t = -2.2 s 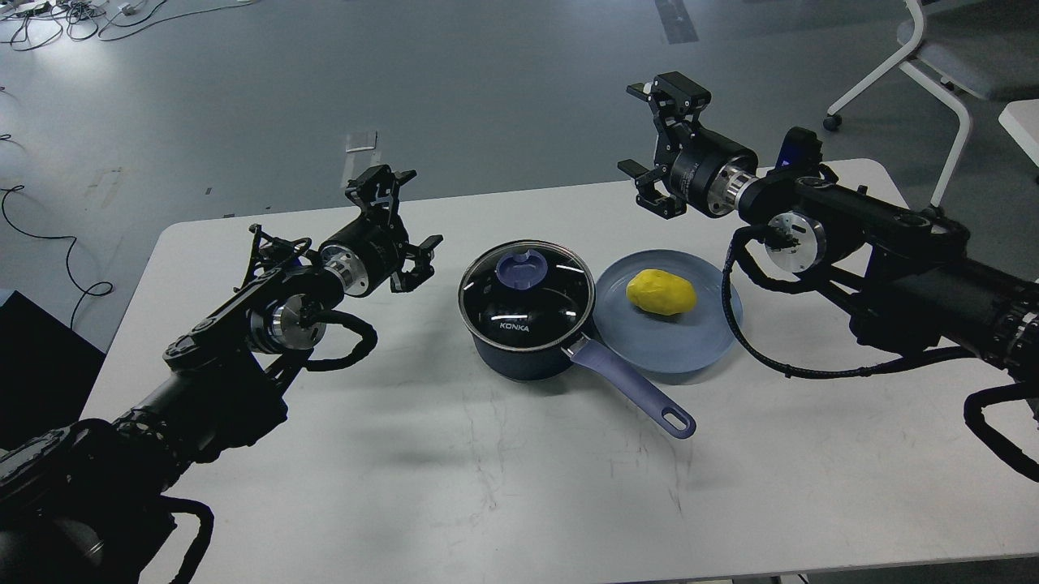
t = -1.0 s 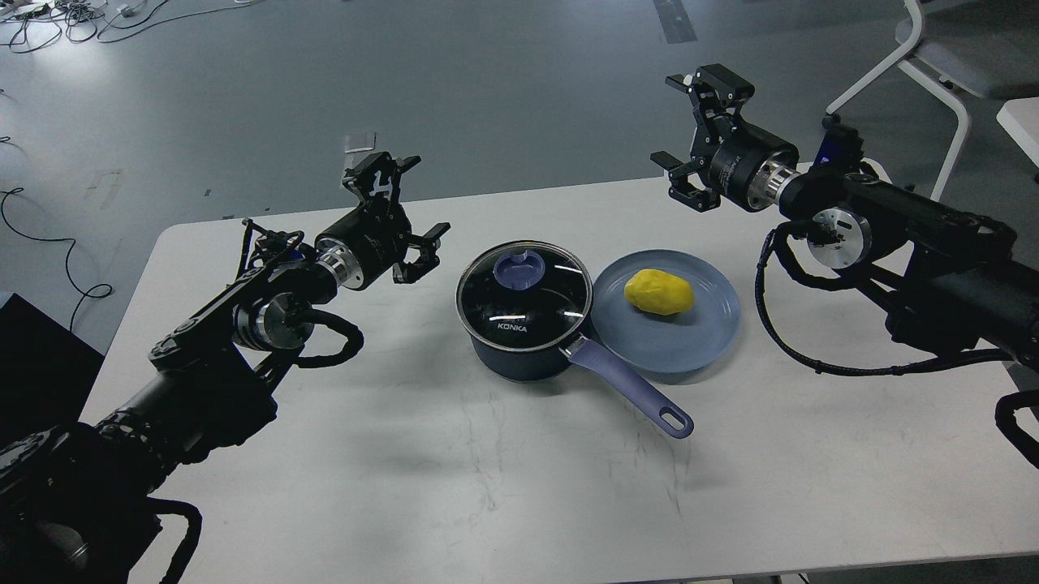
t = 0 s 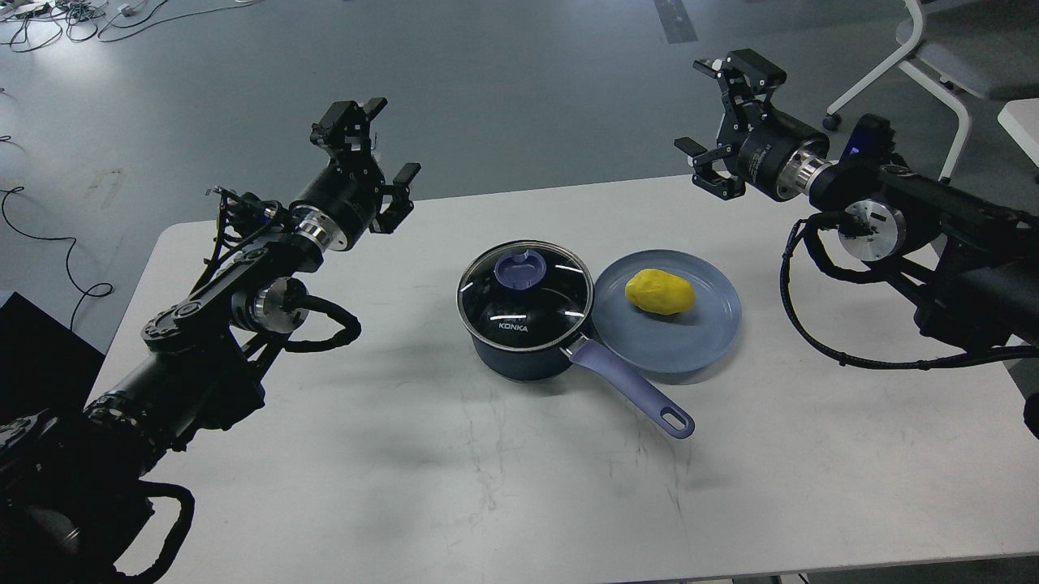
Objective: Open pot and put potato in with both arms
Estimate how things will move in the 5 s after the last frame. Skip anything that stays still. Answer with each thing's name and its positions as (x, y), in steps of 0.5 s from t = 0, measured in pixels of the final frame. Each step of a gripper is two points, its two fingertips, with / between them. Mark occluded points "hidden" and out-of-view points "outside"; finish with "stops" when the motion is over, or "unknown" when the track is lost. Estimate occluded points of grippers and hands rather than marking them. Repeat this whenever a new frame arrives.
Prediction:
glass pot lid with blue knob: (524, 294) (524, 294) (524, 294) (524, 294) (524, 294) (524, 294) (524, 294) (524, 294) (523, 286) (471, 248) (397, 277)
robot's left gripper: (381, 97)/(416, 158) (502, 108)/(460, 115) (554, 258)/(511, 214) (560, 294)/(521, 245) (549, 296)/(509, 250) (552, 290)/(511, 247) (551, 291)/(508, 250) (555, 285)/(527, 258) (556, 283)/(532, 260) (518, 180)/(491, 163) (389, 290)/(363, 274)
robot's right gripper: (695, 62)/(675, 136) (788, 78)/(754, 148) (752, 81)/(724, 152) (740, 95)/(716, 164) (743, 97)/(720, 166) (741, 108)/(721, 176) (740, 108)/(720, 176) (748, 111)/(728, 179) (748, 120)/(730, 187) (744, 119)/(727, 186) (739, 123)/(723, 189)

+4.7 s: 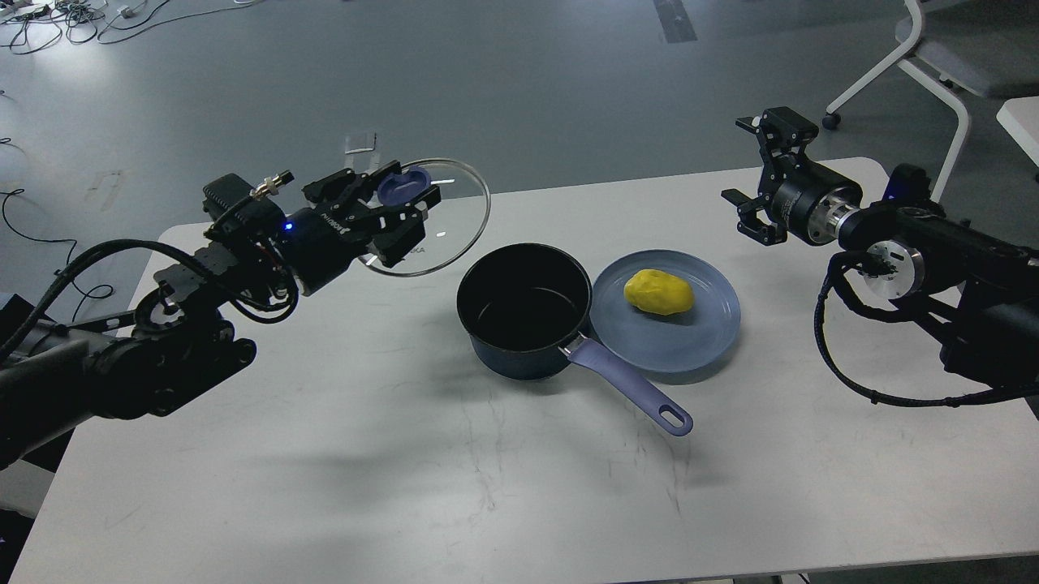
glass pot lid with blue knob: (422, 216) (374, 336) (373, 365) (356, 362) (346, 360) stops
yellow potato: (659, 292) (659, 292) (659, 292) (659, 292) (659, 292) (659, 292) (659, 292) (658, 291) (652, 268) (570, 229) (528, 265)
robot's left gripper: (445, 195)/(418, 178) (383, 338)/(358, 324) (389, 367)/(351, 349) (385, 332)/(338, 319) (351, 196)/(311, 206) (300, 56)/(318, 122) (320, 79)/(341, 145) (320, 92)/(340, 156) (325, 92)/(345, 155) (321, 90)/(341, 154) (314, 94)/(334, 157)
robot's right gripper: (738, 121)/(722, 188) (740, 126)/(725, 192) (740, 126)/(725, 192) (741, 126)/(726, 192) (717, 138)/(714, 202) (638, 201)/(677, 224) (621, 283)/(662, 255) (630, 306)/(661, 278) (656, 293)/(663, 285) (575, 244)/(583, 233) (522, 291)/(552, 240)

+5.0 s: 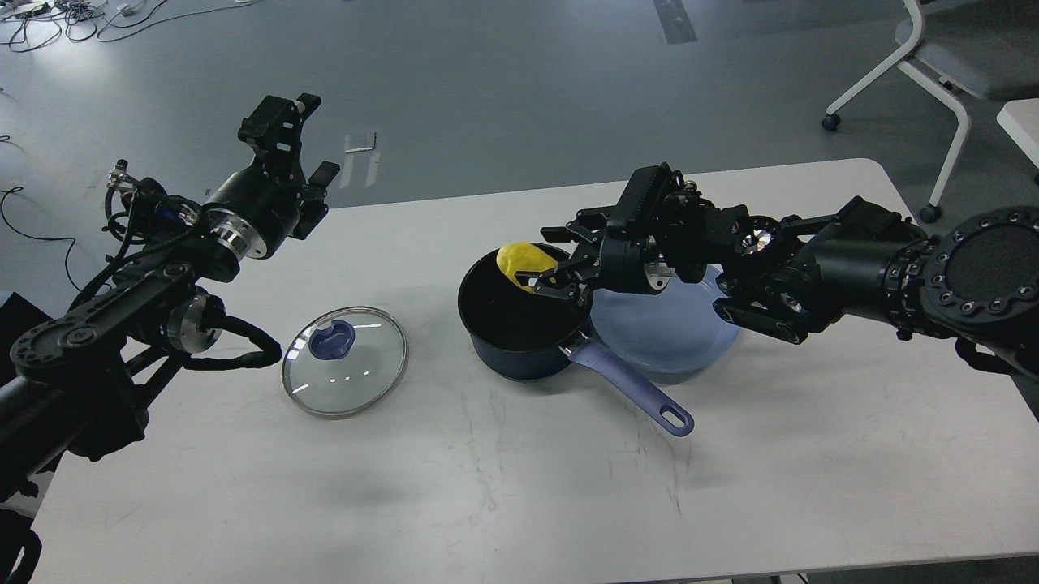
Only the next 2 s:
yellow potato: (528, 266) (516, 281) (540, 323) (544, 339) (544, 339)
robot's left gripper: (314, 94)/(334, 157) (332, 92)/(356, 155) (381, 152)/(407, 213) (384, 178)/(413, 238) (379, 173)/(411, 233)
robot's right gripper: (522, 290)/(552, 239) (489, 189)/(537, 169) (593, 61)/(589, 133) (598, 90)/(590, 162) (598, 112)/(589, 184)

